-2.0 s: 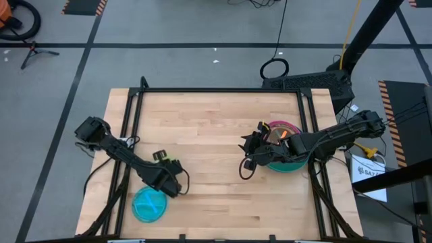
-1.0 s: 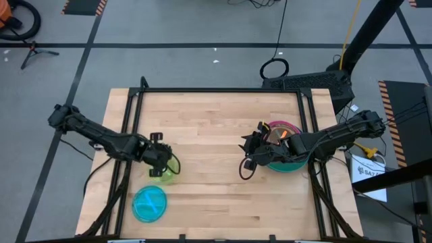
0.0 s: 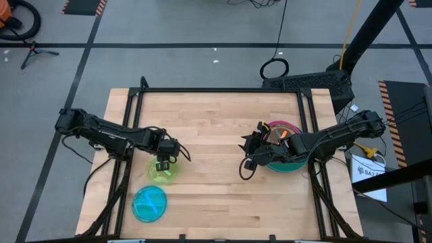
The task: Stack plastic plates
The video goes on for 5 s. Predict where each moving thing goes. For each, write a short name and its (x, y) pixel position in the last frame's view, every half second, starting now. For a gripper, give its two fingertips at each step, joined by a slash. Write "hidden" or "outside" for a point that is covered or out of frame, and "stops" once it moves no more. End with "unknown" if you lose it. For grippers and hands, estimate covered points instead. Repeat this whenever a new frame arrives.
translucent green plate: (163, 170) (163, 170) (163, 170) (163, 170) (163, 170) (166, 170) (169, 169) (170, 169) (171, 170) (175, 169) (180, 166)
robot's left gripper: (168, 149)/(168, 155) (169, 151)/(169, 156) (169, 152)/(169, 155) (169, 152)/(169, 156) (170, 152)/(170, 159) (173, 152)/(173, 160) (182, 151)/(182, 159) (176, 151)/(175, 158) (176, 153)/(175, 156) (176, 154)/(176, 154) (180, 151)/(180, 152)

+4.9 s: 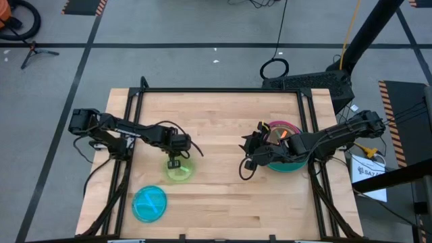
translucent green plate: (179, 167) (191, 160) (200, 155) (208, 152) (211, 150) (214, 148) (215, 147) (215, 147) (218, 146) (238, 142) (268, 134)
robot's left gripper: (179, 152)/(179, 152) (188, 145)/(189, 145) (196, 138)/(196, 138) (201, 137)/(201, 138) (207, 136)/(207, 136) (208, 135)/(208, 136) (208, 135)/(208, 136) (208, 134)/(208, 136) (207, 130)/(209, 137) (200, 131)/(201, 137) (195, 142)/(196, 148)
robot's right gripper: (239, 144)/(241, 137) (241, 145)/(244, 138) (230, 144)/(233, 137) (220, 143)/(223, 135) (220, 142)/(223, 134) (221, 140)/(223, 135) (221, 139)/(222, 136) (222, 138)/(222, 137) (224, 139)/(224, 138) (240, 136)/(241, 136) (281, 124)/(281, 124)

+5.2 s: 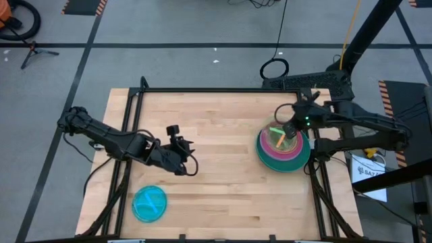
translucent blue plate: (149, 204) (149, 204) (149, 204) (149, 204) (149, 204) (149, 204) (149, 204) (149, 204) (153, 199) (160, 191) (163, 188)
robot's left gripper: (194, 143)/(195, 150) (191, 141)/(193, 148) (191, 141)/(193, 148) (191, 141)/(193, 148) (184, 146)/(185, 153) (175, 166)/(175, 173) (161, 182)/(161, 189) (155, 195)/(155, 195) (158, 192)/(158, 192) (172, 177)/(172, 177) (172, 179)/(172, 179)
robot's right gripper: (287, 123)/(287, 123) (291, 122)/(292, 122) (292, 124)/(294, 123) (291, 123)/(297, 121) (270, 116)/(275, 113) (250, 130)/(253, 125) (245, 137)/(247, 131) stops

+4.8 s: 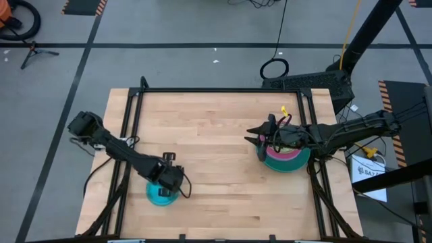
translucent blue plate: (163, 188) (163, 188) (163, 188) (163, 188) (163, 189) (163, 188) (166, 186) (176, 171) (189, 154) (200, 142) (207, 139)
robot's left gripper: (175, 175)/(175, 175) (173, 176)/(173, 176) (170, 171)/(170, 176) (168, 167)/(168, 174) (169, 169)/(168, 176) (169, 171)/(168, 175) (169, 171)/(169, 171) (175, 159)/(175, 159) (186, 143)/(186, 143) (191, 132)/(191, 132) (198, 128)/(198, 128)
robot's right gripper: (244, 137)/(246, 132) (244, 137)/(246, 132) (244, 137)/(246, 131) (244, 137)/(246, 131) (244, 137)/(246, 132) (244, 137)/(246, 132) (244, 137)/(246, 132) (244, 137)/(246, 132) (236, 139)/(238, 133) (225, 138)/(228, 130) (218, 133)/(222, 125)

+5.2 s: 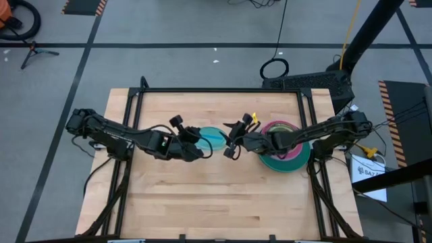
translucent blue plate: (210, 138) (213, 137) (214, 136) (219, 134) (249, 129) (279, 128) (280, 131) (280, 134) stops
robot's left gripper: (200, 128)/(200, 128) (202, 128)/(202, 128) (201, 127)/(202, 129) (198, 122)/(201, 129) (191, 122)/(194, 128) (190, 125)/(194, 132) (190, 128)/(194, 135) (188, 130)/(192, 137) (185, 133)/(188, 140) (172, 143)/(175, 150) (159, 139)/(162, 146)
robot's right gripper: (219, 131)/(223, 124) (221, 130)/(223, 126) (222, 128)/(222, 128) (225, 128)/(225, 128) (260, 119)/(260, 119) (293, 121)/(293, 121) (291, 121)/(295, 120) (285, 127)/(289, 125) (268, 124)/(272, 122) (254, 134)/(256, 130) (263, 138)/(264, 132)

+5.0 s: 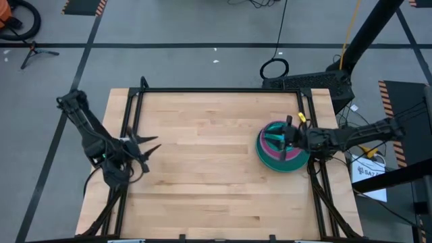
robot's left gripper: (159, 139)/(162, 146) (161, 134)/(165, 141) (183, 154)/(181, 161) (169, 148)/(167, 156) (168, 149)/(166, 157) (169, 146)/(168, 153) stops

